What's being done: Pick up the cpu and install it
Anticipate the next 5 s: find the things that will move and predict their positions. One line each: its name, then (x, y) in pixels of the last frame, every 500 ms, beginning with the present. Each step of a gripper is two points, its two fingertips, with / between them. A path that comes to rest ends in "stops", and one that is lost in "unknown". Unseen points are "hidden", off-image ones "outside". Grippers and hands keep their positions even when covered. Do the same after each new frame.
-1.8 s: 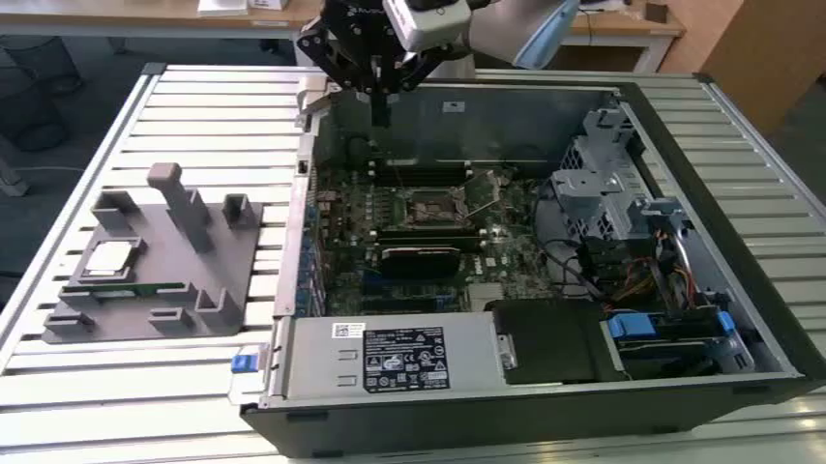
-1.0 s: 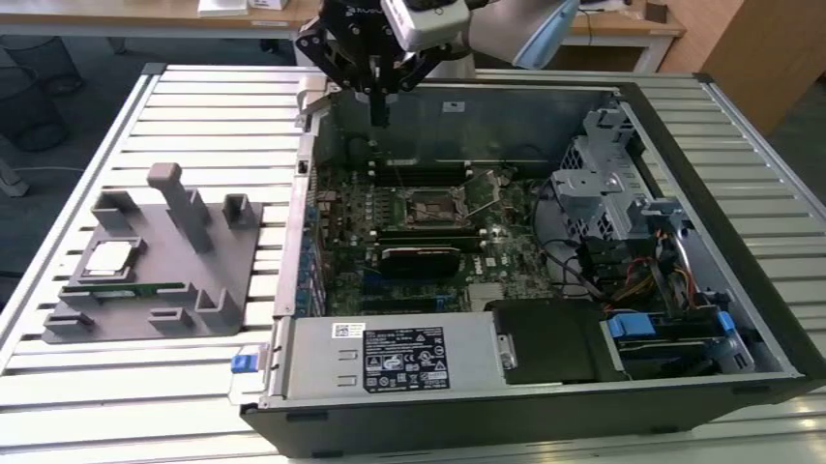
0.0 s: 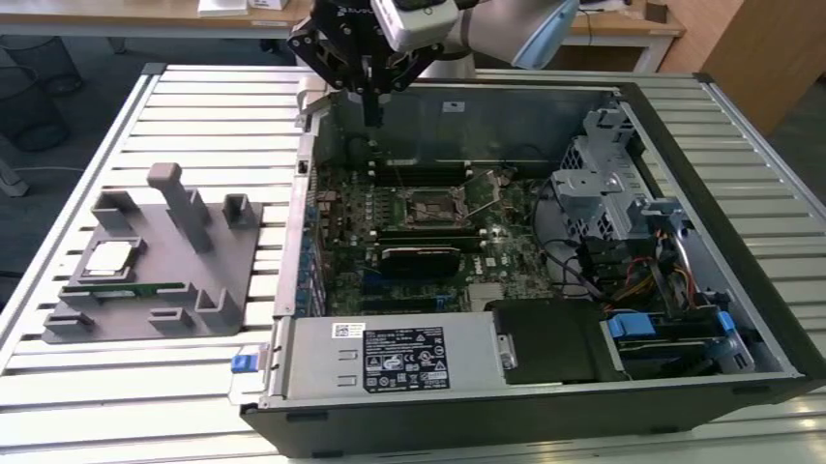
gripper: (374, 135)/(373, 135) (371, 135)/(371, 135) (370, 135)/(369, 135) (369, 135)/(368, 135) (368, 135)/(367, 135) (366, 135)/(366, 135) (365, 135)/(364, 135) (363, 136)/(363, 136) (362, 136)/(361, 136) stops

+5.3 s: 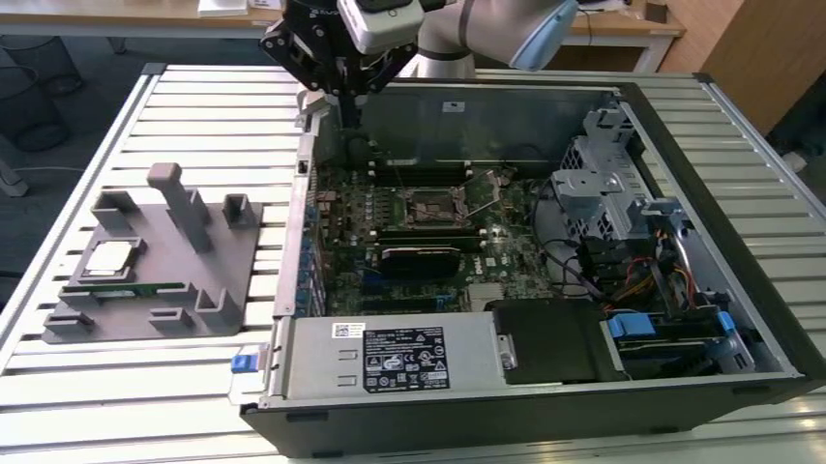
gripper: (354, 136)/(353, 136) (349, 136)/(348, 136) (342, 137)/(342, 137) (335, 137)/(334, 137) (325, 137)/(325, 137) (316, 138)/(315, 138) (304, 138)/(304, 138) (292, 138)/(291, 138) (280, 139)/(280, 139) (269, 139)/(268, 139) (258, 140)/(257, 140)

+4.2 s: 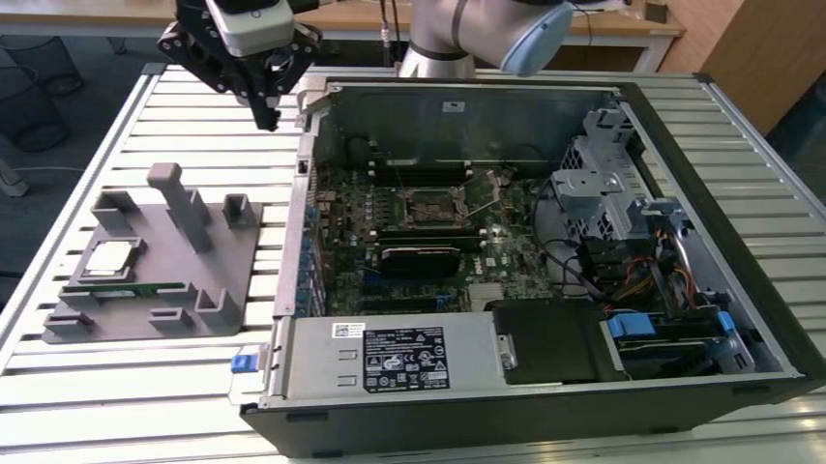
gripper: (276, 139)/(275, 139) (265, 139)/(264, 139) (253, 140)/(253, 140) (243, 140)/(243, 140) (234, 141)/(234, 141) (224, 141)/(224, 141) (213, 141)/(213, 141) (197, 142)/(196, 142) (174, 144)/(173, 144) (154, 150)/(153, 150) (141, 159)/(141, 159)

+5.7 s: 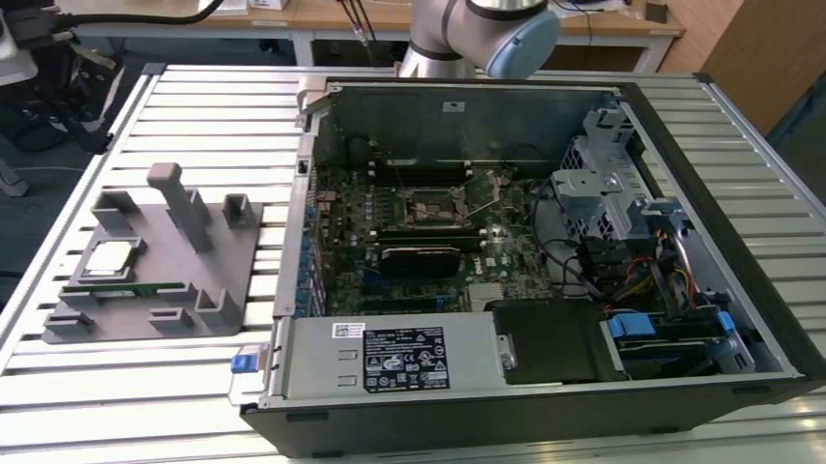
gripper: (110, 163)/(110, 163) (88, 164)/(87, 164) (69, 166)/(68, 166) (54, 166)/(53, 166) (43, 167)/(43, 167) (40, 169)/(40, 169) (41, 172)/(41, 172) (43, 177)/(42, 177) (46, 181)/(43, 181) (59, 184)/(33, 185) (70, 187)/(25, 188)

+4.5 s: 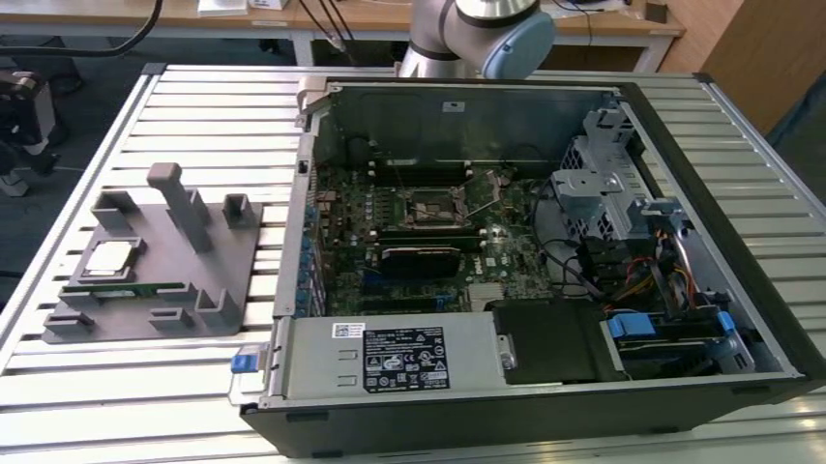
gripper: (59, 184)/(33, 185) (70, 187)/(25, 188) (78, 192)/(24, 193) (83, 198)/(28, 199) (87, 204)/(33, 205) (91, 210)/(39, 211) (95, 215)/(43, 216) (97, 218)/(46, 219) (100, 222)/(49, 223) (102, 224)/(52, 225) (104, 227)/(54, 228)

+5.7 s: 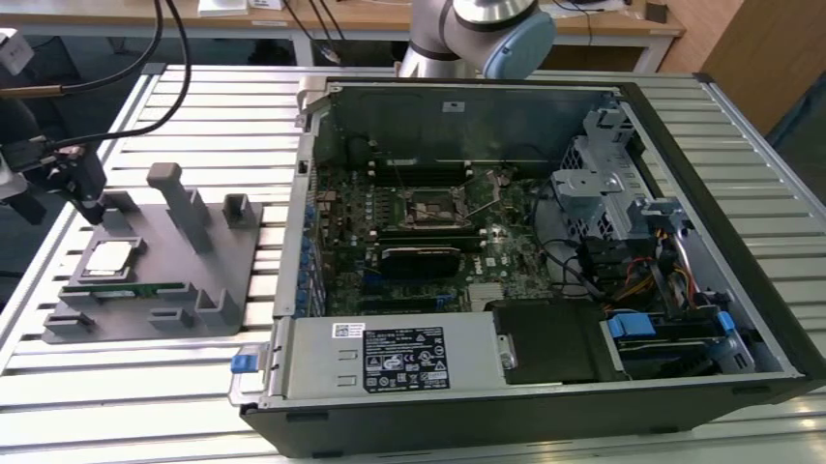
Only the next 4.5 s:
gripper: (106, 229)/(57, 230) (109, 232)/(60, 234) (112, 237)/(64, 238) (116, 241)/(68, 242) (120, 245)/(73, 246) (124, 249)/(77, 250) (127, 253)/(81, 254) (130, 255)/(84, 255) stops

